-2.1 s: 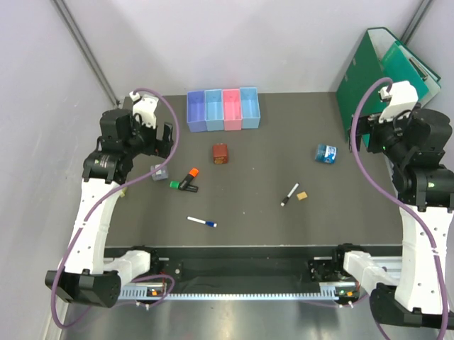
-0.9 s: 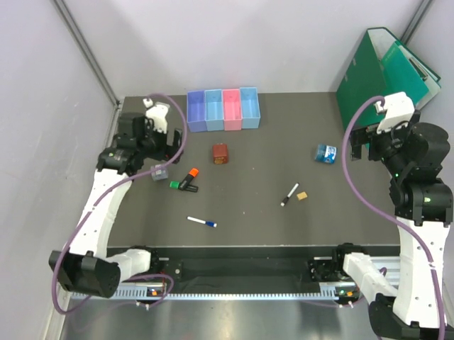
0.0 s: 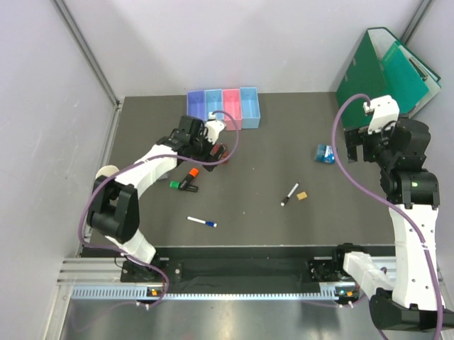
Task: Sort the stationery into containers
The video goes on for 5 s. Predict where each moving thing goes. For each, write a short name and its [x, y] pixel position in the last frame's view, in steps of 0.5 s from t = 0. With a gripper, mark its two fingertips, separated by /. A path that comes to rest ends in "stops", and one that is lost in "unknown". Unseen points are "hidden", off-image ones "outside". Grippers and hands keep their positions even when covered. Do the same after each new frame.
red-brown box: [220, 154] [220, 154] [220, 154] [221, 155] [221, 157] hidden hidden hidden [126, 147] stops
robot's left gripper: [201, 150]/[217, 164] [211, 145]/[219, 165] [216, 142]/[220, 162] [217, 149]/[218, 163] [216, 150]/[218, 164] [198, 133]/[204, 147] [149, 129]/[161, 139] [126, 143]/[139, 150] [116, 144]/[130, 151] [114, 144]/[133, 152] [117, 138]/[137, 145]

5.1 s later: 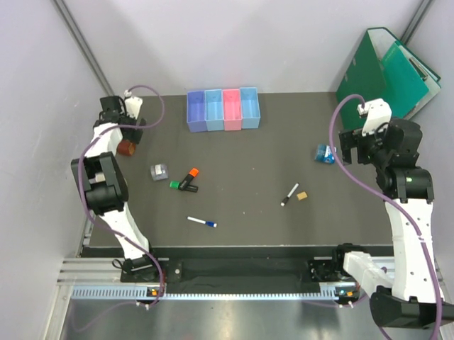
blue, pink and purple four-bin organizer: [223, 109] [223, 109] [223, 109] [223, 109] [223, 109] [224, 110] [230, 114] [232, 119] [230, 125] [228, 130] [229, 132]
robot's left gripper: [117, 131]/[137, 139] [145, 104]/[165, 117] [166, 102]/[183, 115] [167, 95]/[184, 108] [167, 97]/[184, 109] [170, 98]/[186, 110] [172, 109]/[188, 121] [175, 110]/[191, 122] [175, 108]/[192, 120] [170, 117]/[187, 127] [163, 118]/[180, 129]
robot's right gripper: [343, 147]/[375, 139] [319, 127]/[345, 118] [286, 100]/[305, 91] [261, 114]/[276, 106] [257, 108]/[272, 99] [251, 114]/[264, 106] [255, 120]/[267, 113] [257, 135]/[270, 128] [245, 153]/[259, 144] [249, 134]/[268, 122] [267, 116]/[287, 106]

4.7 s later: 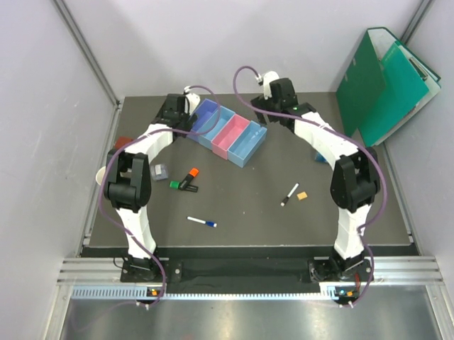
blue, pink and purple four-bin organizer: [227, 132] [231, 131] [235, 130] [237, 135] [239, 139] [240, 140] [240, 140] [241, 140] [241, 140] [244, 140] [248, 139]
robot's left gripper: [164, 118]/[181, 128] [166, 121]/[183, 131] [176, 114]/[191, 125] [197, 103]/[210, 116] [197, 106]/[210, 118] [179, 96]/[196, 107] [199, 134]/[212, 146] [201, 142]/[213, 154] [199, 137]/[212, 149] [205, 121]/[216, 134] [210, 111]/[221, 124]
robot's right gripper: [262, 117]/[283, 107] [265, 120]/[284, 110] [267, 132]/[285, 121] [259, 144]/[277, 132] [261, 145]/[279, 133] [263, 110]/[282, 96] [264, 117]/[281, 103] [270, 112]/[288, 98] [271, 115]/[288, 101] [277, 132]/[294, 118] [278, 141]/[295, 127]

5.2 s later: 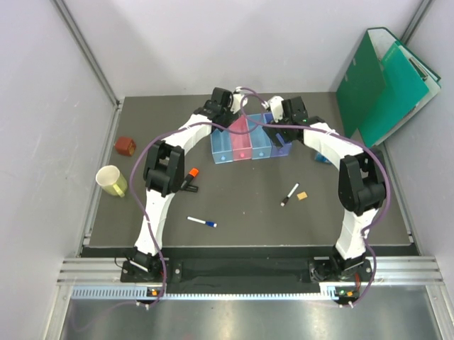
small blue jar: [326, 154] [326, 154] [326, 154] [326, 154] [326, 154] [326, 154] [326, 154] [325, 154] [324, 154] hidden [300, 129]
robot's left gripper: [210, 110]/[221, 123] [211, 109]/[222, 121] [210, 111]/[221, 123] [202, 106]/[215, 119] [195, 96]/[210, 115] [191, 113]/[206, 134] [187, 111]/[202, 133] [186, 111]/[202, 132] [189, 113]/[205, 134] [224, 116]/[237, 134] [256, 111]/[264, 125]
robot's right gripper: [276, 142]/[294, 129] [274, 144]/[292, 131] [270, 147]/[288, 134] [279, 141]/[298, 125] [343, 152]/[356, 131] [343, 162]/[347, 141] [332, 168]/[335, 148] [326, 166]/[332, 149] [327, 166]/[332, 154] [326, 140]/[337, 124] [304, 141]/[313, 125]

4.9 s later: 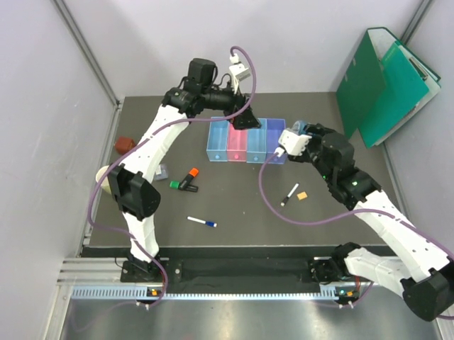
small blue jar: [302, 129] [291, 127] [292, 121] [290, 121] [291, 121] [288, 122] [264, 127] [238, 126] [227, 122] [228, 118] [223, 121]
robot's left gripper: [252, 111]/[261, 125] [270, 112]/[276, 126] [281, 120]/[286, 133] [285, 116]/[290, 130] [287, 119]/[290, 129] [285, 119]/[289, 129] [255, 124]/[264, 132] [226, 118]/[237, 129] [217, 107]/[227, 120] [223, 110]/[230, 124] [217, 110]/[224, 124]
robot's right gripper: [308, 140]/[318, 124] [299, 139]/[308, 123] [297, 132]/[306, 116] [295, 133]/[305, 117] [296, 133]/[306, 117] [293, 135]/[309, 110] [297, 139]/[314, 114] [308, 142]/[323, 116] [327, 166]/[336, 138] [332, 170]/[343, 142] [334, 173]/[346, 146]

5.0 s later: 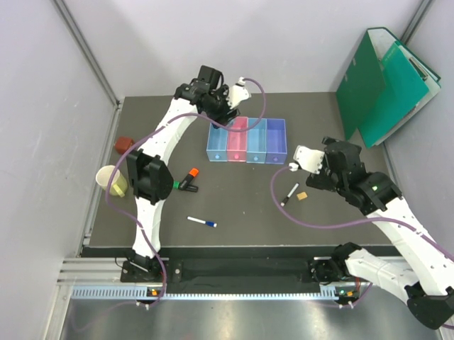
small blue jar: [223, 120] [216, 123] [216, 127] [218, 133] [219, 135] [219, 135] [219, 133] [220, 129] stops
robot's left gripper: [218, 110]/[225, 124] [209, 113]/[216, 127] [212, 118]/[218, 131] [215, 122]/[221, 137] [216, 115]/[225, 133] [212, 120]/[221, 140] [212, 115]/[222, 134] [207, 101]/[219, 123] [185, 122]/[202, 143] [164, 134]/[183, 150] [169, 140]/[186, 157]
robot's right gripper: [334, 173]/[346, 147] [333, 173]/[346, 146] [333, 174]/[345, 147] [332, 174]/[344, 148] [332, 174]/[344, 148] [332, 174]/[345, 148] [329, 178]/[342, 151] [316, 203]/[317, 177] [308, 199]/[309, 183] [300, 197]/[301, 183] [299, 201]/[300, 191]

